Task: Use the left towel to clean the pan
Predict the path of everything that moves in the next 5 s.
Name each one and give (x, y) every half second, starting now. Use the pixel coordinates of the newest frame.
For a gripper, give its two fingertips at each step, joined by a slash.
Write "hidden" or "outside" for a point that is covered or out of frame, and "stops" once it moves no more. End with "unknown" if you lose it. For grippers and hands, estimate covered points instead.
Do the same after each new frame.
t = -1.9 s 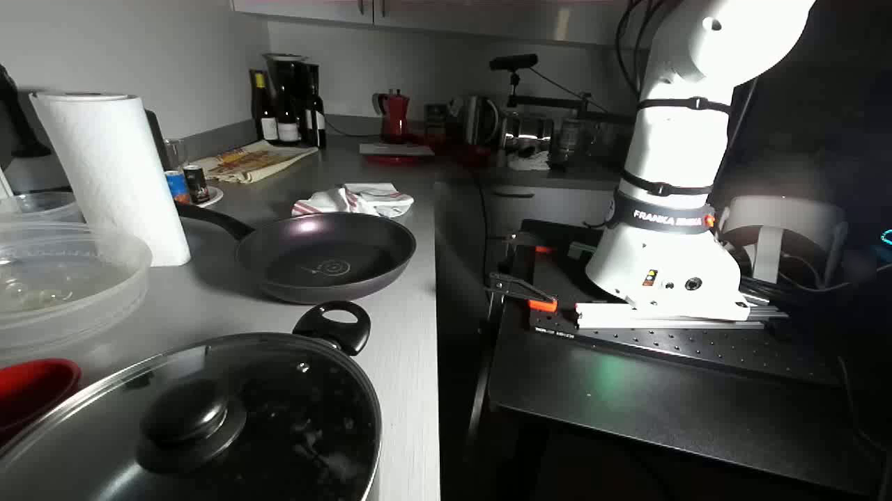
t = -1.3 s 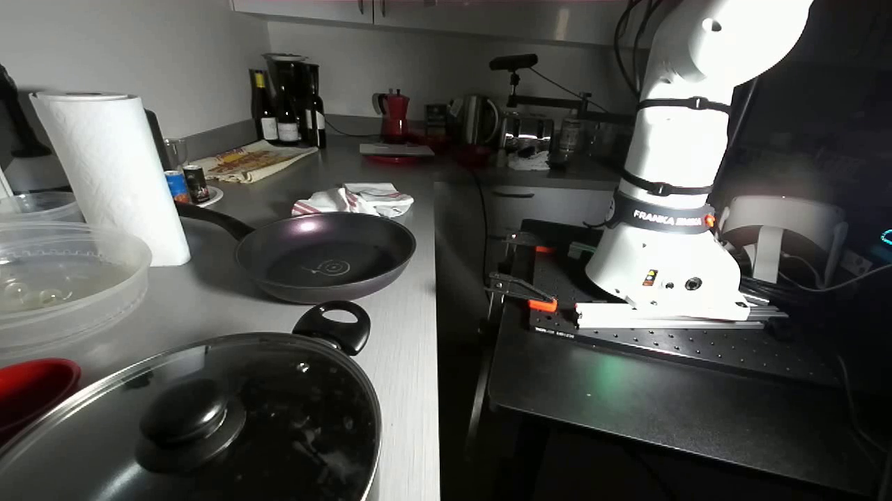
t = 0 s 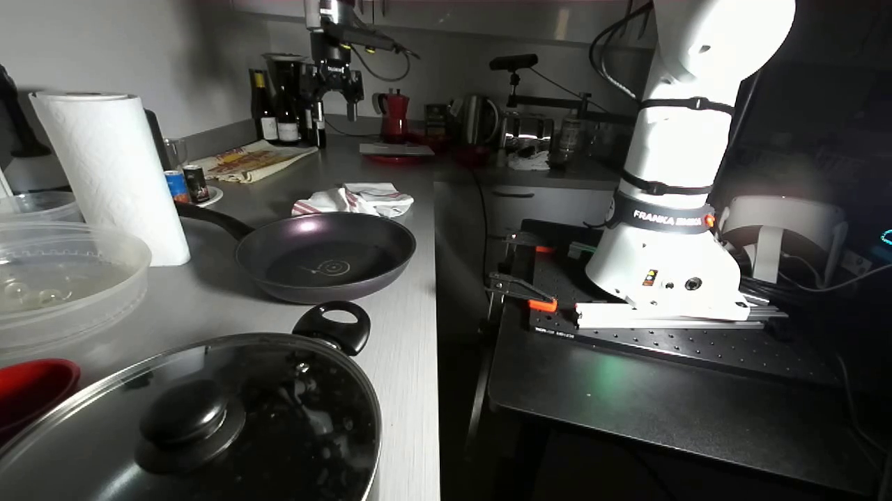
white towel with red stripes: (329, 205) (329, 205) (329, 205) (329, 205) (330, 205) (336, 205) (333, 189) (329, 172) (327, 177) (326, 201) (325, 225)
gripper: (351, 122)/(320, 124) (341, 160)/(310, 165) (336, 185)/(305, 193) (340, 198)/(310, 207) (347, 209)/(319, 217) (341, 212)/(330, 216) (333, 199)/(328, 200) (323, 159)/(318, 159) (315, 141)/(310, 141) (306, 169)/(301, 170) (310, 206)/(307, 209)

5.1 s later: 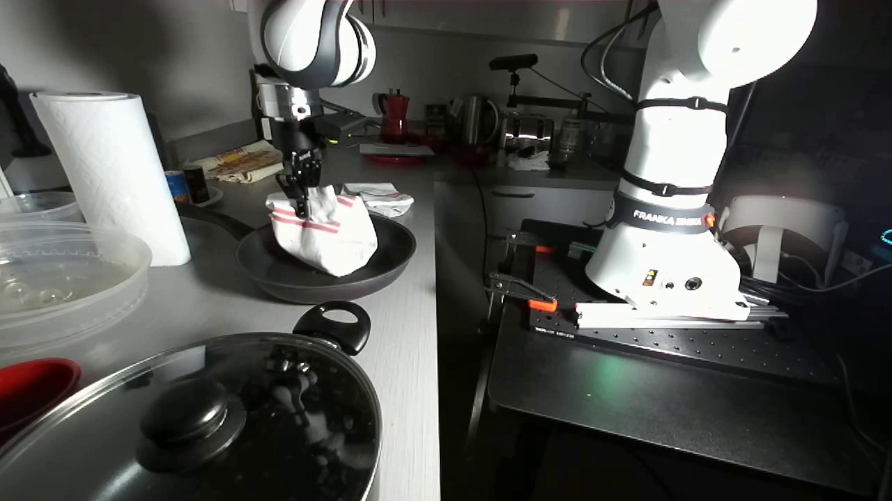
white towel with red stripes: (325, 231) (317, 238) (309, 245) (310, 245) (320, 246) (336, 253) (348, 259) (356, 262) (357, 248) (353, 236) (348, 239)
gripper: (308, 216)/(305, 218) (299, 242)/(296, 245) (294, 245)/(291, 248) (294, 246)/(292, 249) (301, 247)/(301, 251) (318, 256)/(319, 260) (337, 271)/(340, 275) (345, 277)/(348, 281) (342, 253)/(343, 257) (338, 236)/(338, 240) (333, 242)/(334, 245)

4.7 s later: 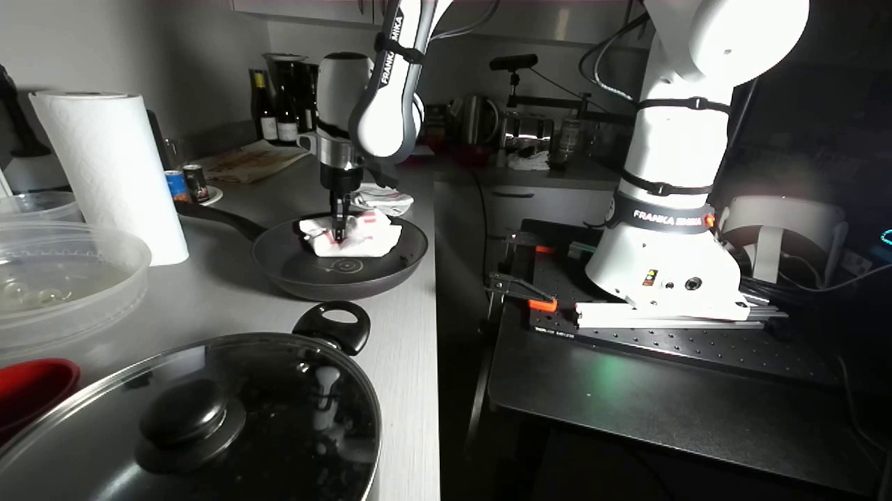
white towel with red stripes: (350, 234) (347, 244) (351, 257) (356, 265) (350, 256) (343, 245) (333, 232) (316, 192) (324, 160) (337, 168) (342, 190)
gripper: (337, 238)/(337, 241) (331, 249)/(332, 252) (334, 270)/(337, 273) (342, 286)/(346, 289) (336, 275)/(339, 278) (328, 249)/(329, 252) (318, 228)/(318, 231) (300, 177)/(299, 179) (308, 137)/(305, 138) (328, 147)/(325, 148) (333, 183)/(330, 184)

